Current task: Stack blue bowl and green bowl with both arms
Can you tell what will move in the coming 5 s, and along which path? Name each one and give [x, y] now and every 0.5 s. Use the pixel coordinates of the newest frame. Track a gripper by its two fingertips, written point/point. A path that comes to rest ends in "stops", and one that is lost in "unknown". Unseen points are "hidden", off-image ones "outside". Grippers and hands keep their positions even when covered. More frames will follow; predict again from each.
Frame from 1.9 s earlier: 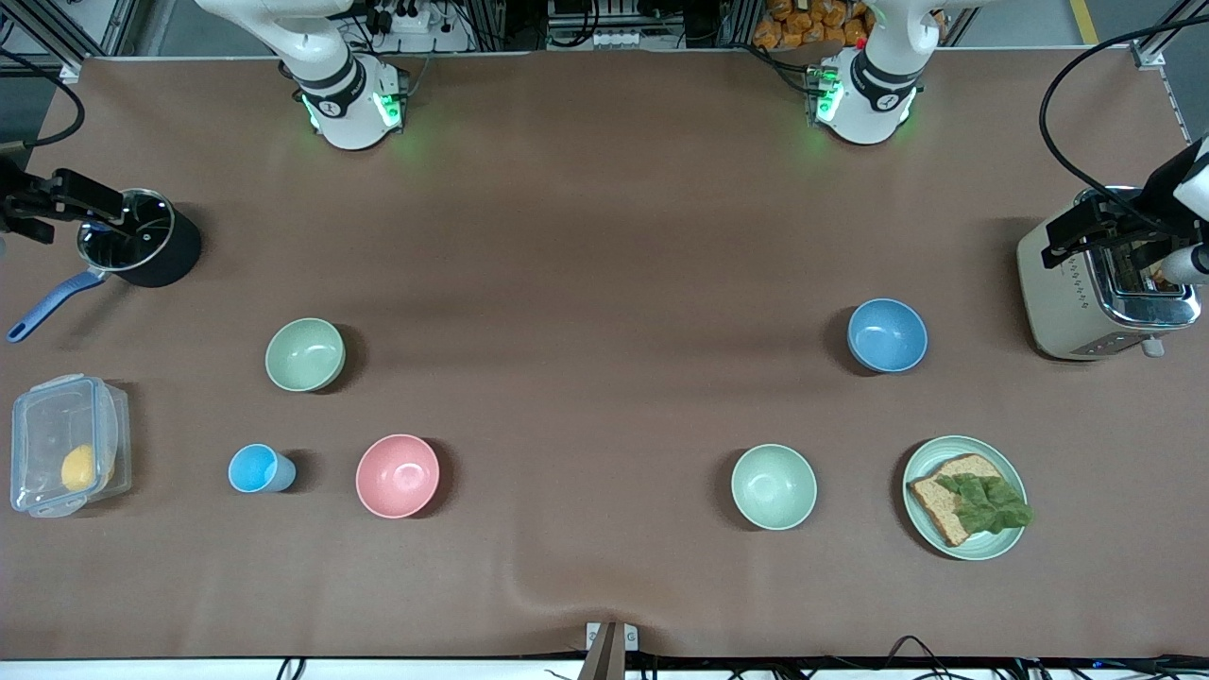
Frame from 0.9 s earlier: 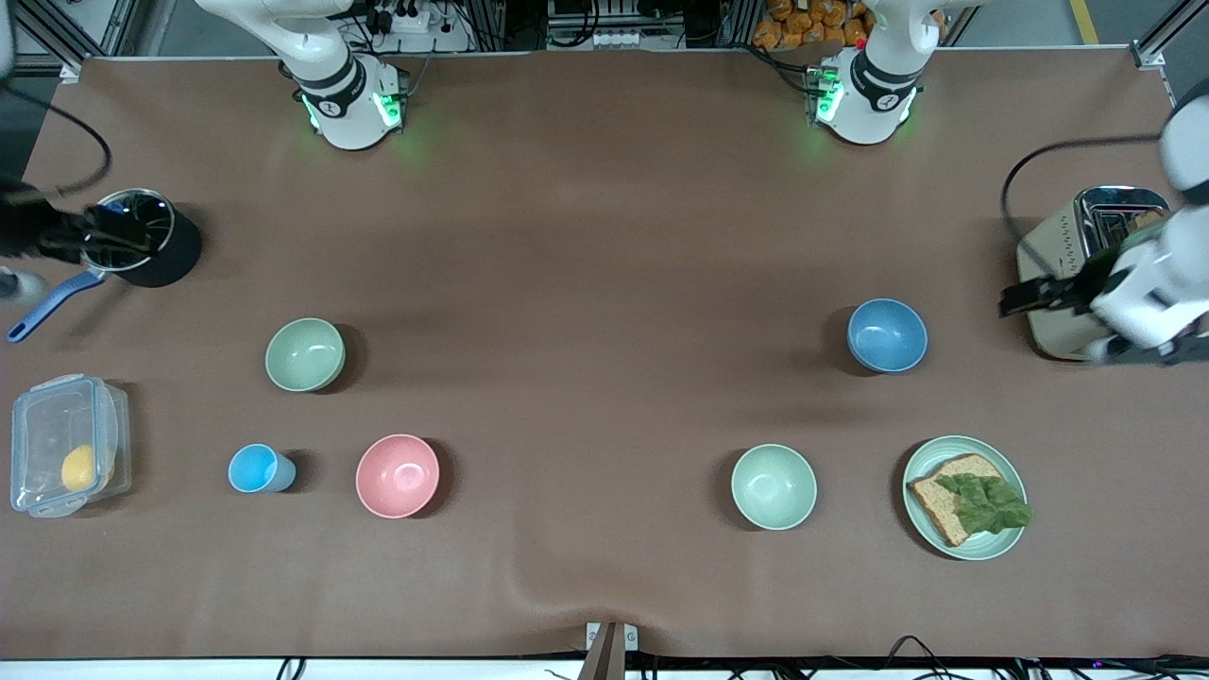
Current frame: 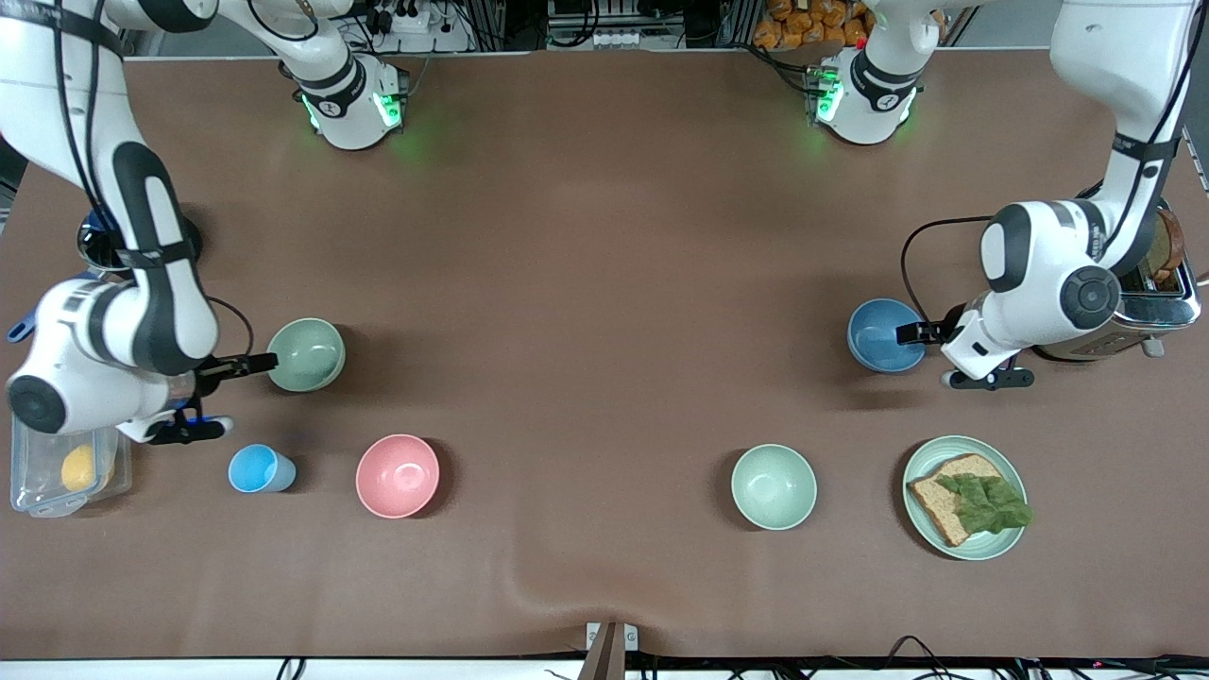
green bowl: [304, 355] [304, 355] [308, 355] [369, 354] [434, 353] [526, 362] [614, 358] [647, 359] stops
blue bowl: [886, 336] [886, 336] [884, 336] [888, 347] [892, 358] [871, 359] [811, 355] [755, 354] [735, 357] [724, 356] [713, 359]
robot's left gripper: [902, 341]/[951, 339] [896, 343]/[939, 342] [904, 343]/[923, 343] [915, 352]/[918, 352] [926, 365]/[929, 365] [915, 360]/[918, 360] [856, 349]/[859, 349] [789, 343]/[792, 342] [766, 340]/[769, 339] [756, 340]/[758, 339] [744, 343]/[747, 343]
robot's right gripper: [223, 365]/[271, 359] [259, 355]/[302, 351] [280, 351]/[300, 350] [324, 351]/[326, 351] [406, 347]/[408, 347] [494, 348]/[497, 349] [600, 338]/[603, 339] [623, 339]/[636, 349] [567, 326]/[605, 358] [567, 356]/[594, 396] [596, 365]/[618, 406]

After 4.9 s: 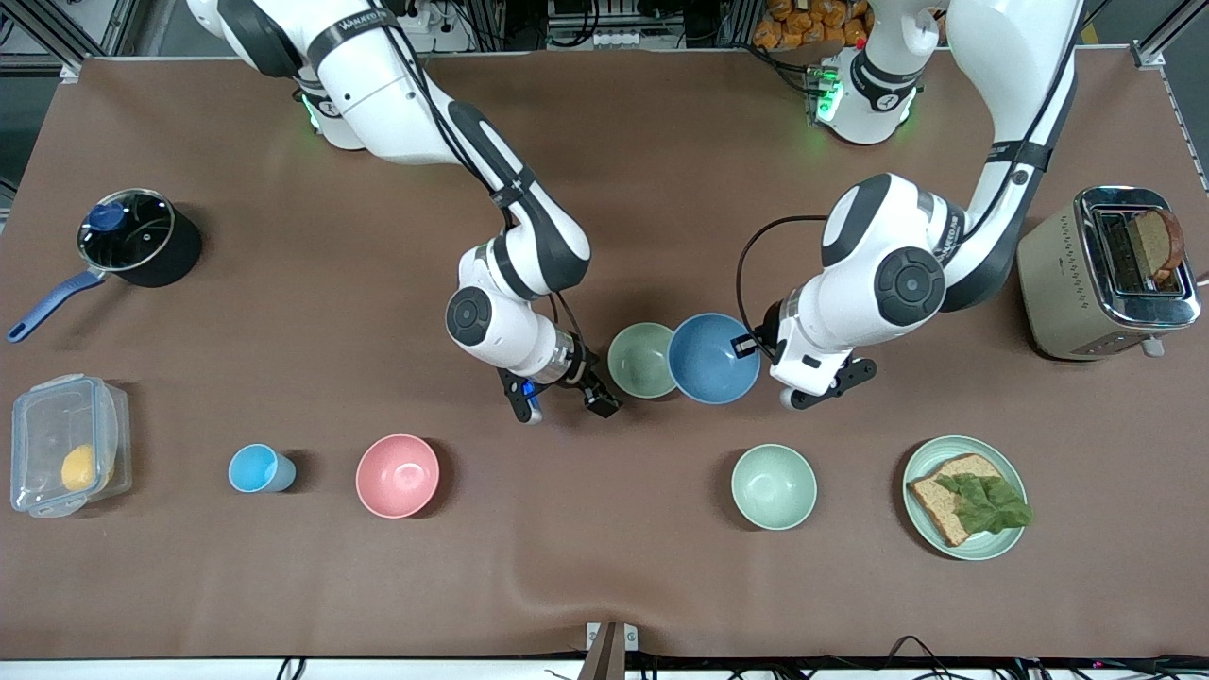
blue bowl: [714, 359] [709, 360] [698, 360] [673, 359] [653, 358] stops
robot's left gripper: [746, 343]/[749, 342] [743, 345]/[745, 344] [734, 345]/[737, 344] [704, 343]/[707, 342] [677, 341]/[679, 340] [677, 345]/[679, 344] [668, 355]/[687, 345] [722, 370]/[771, 345] [871, 336]/[929, 307] [958, 285]/[1028, 262] [996, 273]/[1072, 257]
robot's right gripper: [597, 364]/[619, 404] [591, 372]/[611, 413] [602, 373]/[622, 412] [598, 376]/[617, 416] [592, 374]/[613, 413] [591, 371]/[612, 411] [592, 370]/[614, 410] [589, 370]/[612, 410] [570, 375]/[595, 416] [476, 354]/[515, 390] [310, 312]/[364, 328]

